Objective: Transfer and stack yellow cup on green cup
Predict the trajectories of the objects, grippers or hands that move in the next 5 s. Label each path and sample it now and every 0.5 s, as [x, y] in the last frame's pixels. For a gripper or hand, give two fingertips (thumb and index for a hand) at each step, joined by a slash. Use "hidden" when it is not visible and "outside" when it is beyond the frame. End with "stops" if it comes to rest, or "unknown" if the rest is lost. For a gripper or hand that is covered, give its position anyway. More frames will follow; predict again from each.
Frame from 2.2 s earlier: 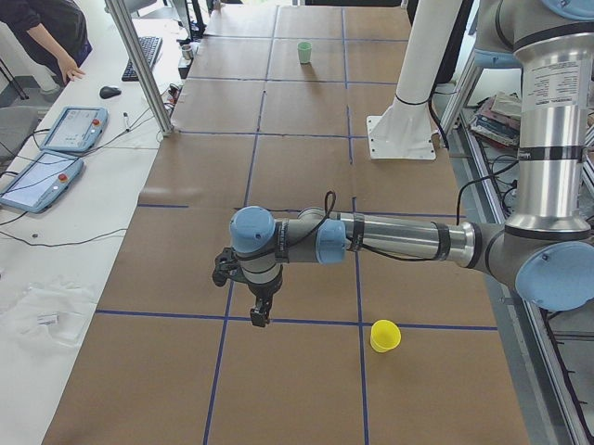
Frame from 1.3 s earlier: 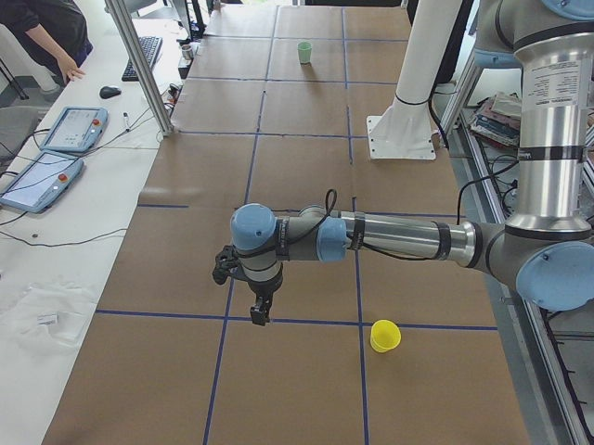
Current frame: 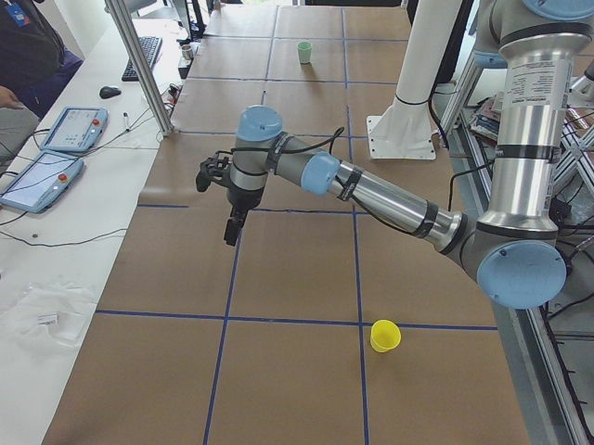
person's hand: [19, 100]/[24, 108] [23, 102]/[27, 109] [27, 103]/[30, 111] [31, 105]/[32, 113] stops
robot's left gripper: [232, 244]/[242, 218] [258, 229]/[256, 209] [281, 239]/[269, 223] [314, 254]/[292, 244] [346, 257]/[317, 252] [362, 260]/[332, 256] [371, 282]/[342, 277] [387, 304]/[357, 300] [393, 319]/[363, 314] [401, 329]/[370, 324] [403, 336]/[372, 330]

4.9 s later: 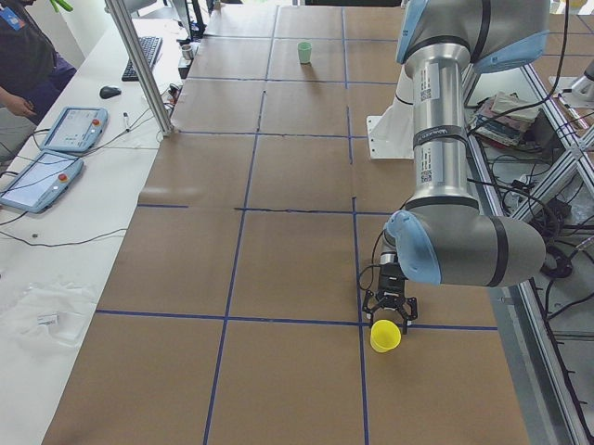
yellow cup: [385, 336] [386, 338] [386, 340] [386, 344] [386, 349] [386, 354] [353, 351] [318, 348] [272, 297] [225, 245] [178, 192]
robot's left gripper: [402, 334]/[371, 329] [403, 340]/[371, 334] [402, 351]/[371, 345] [401, 361]/[371, 355] [398, 365]/[374, 360] [396, 373]/[372, 368] [358, 372]/[334, 364] [317, 367]/[295, 356] [263, 347]/[247, 333] [205, 295]/[197, 280] [176, 215]/[176, 200]

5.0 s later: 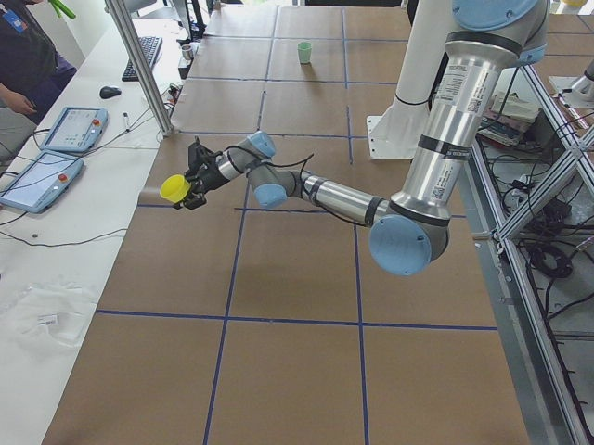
yellow cup: [175, 189] [196, 143] [217, 97] [227, 87] [238, 77] [246, 71] [248, 74] stops
robot's left gripper: [176, 211]/[176, 195] [184, 143]/[190, 131] [213, 112]/[218, 101] [236, 87]/[239, 77] [238, 83]/[240, 74] [240, 85]/[242, 76] [243, 88]/[245, 79] stops
robot's right gripper: [310, 6]/outside [308, 6]/outside [299, 6]/outside [282, 10]/[281, 4] [268, 21]/[267, 16] [254, 33]/[256, 27] [234, 43]/[238, 36] [228, 58]/[233, 49] [238, 69]/[242, 58] [243, 72]/[246, 61] [248, 75]/[250, 64]

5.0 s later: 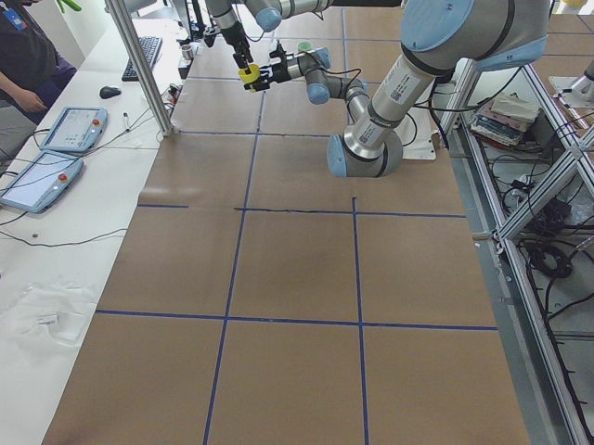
yellow cup: [250, 76] [250, 76] [250, 76] [250, 76] [250, 76] [250, 75] [250, 74] [245, 65] [237, 52] [222, 24] [231, 12]
robot's left gripper: [244, 88]/[246, 80] [244, 88]/[246, 80] [244, 88]/[246, 79] [244, 88]/[246, 79] [244, 87]/[246, 79] [244, 87]/[246, 79] [244, 89]/[247, 79] [245, 93]/[248, 81] [245, 100]/[249, 89] [243, 103]/[248, 93] [221, 115]/[229, 105]
robot's right gripper: [248, 75]/[250, 64] [252, 73]/[253, 65] [253, 72]/[254, 66] [253, 72]/[254, 67] [253, 72]/[254, 67] [253, 70]/[253, 69] [252, 69]/[253, 68] [249, 64]/[249, 63] [235, 40]/[235, 39] [223, 18]/[223, 17] [233, 7]/[234, 7]

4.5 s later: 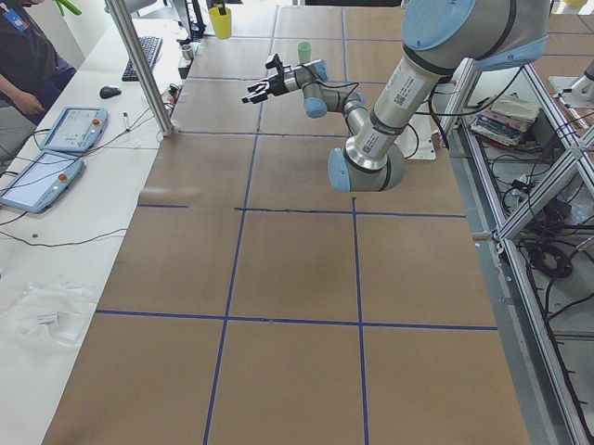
yellow cup: [221, 22] [232, 12] [245, 5] [263, 6] [282, 7] [296, 11] [301, 21] [304, 30] [304, 35] [304, 41] [304, 48]
robot's left gripper: [242, 102]/[247, 93] [220, 116]/[228, 107] [203, 144]/[216, 134] [193, 177]/[209, 165] [201, 192]/[217, 176] [221, 197]/[233, 178] [233, 195]/[240, 174] [233, 194]/[241, 173] [234, 193]/[241, 172] [234, 193]/[241, 172] [229, 201]/[240, 180]
robot's right gripper: [223, 17]/[223, 17] [234, 7]/[234, 6] outside outside outside [298, 13]/[298, 13] [304, 23]/[304, 23] [303, 31]/[303, 30] [304, 34]/[304, 34] [304, 37]/[303, 34] [303, 29]/[300, 21]

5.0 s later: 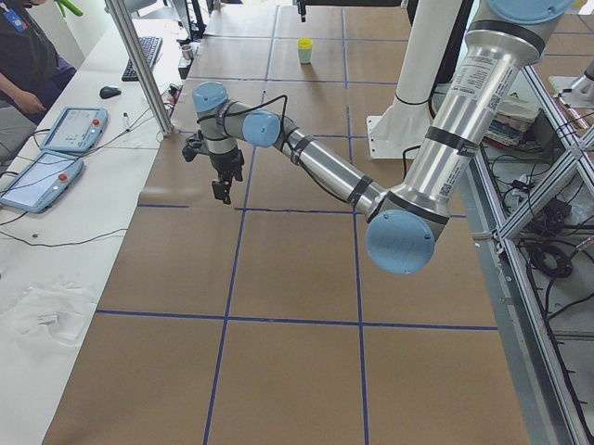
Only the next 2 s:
robot's left gripper: [229, 202]/[239, 181] [208, 249]/[224, 225] [239, 320]/[251, 287] [250, 336]/[262, 302] [251, 345]/[263, 312]
robot's right gripper: [303, 28]/[300, 20] [310, 11]/[308, 4] stops

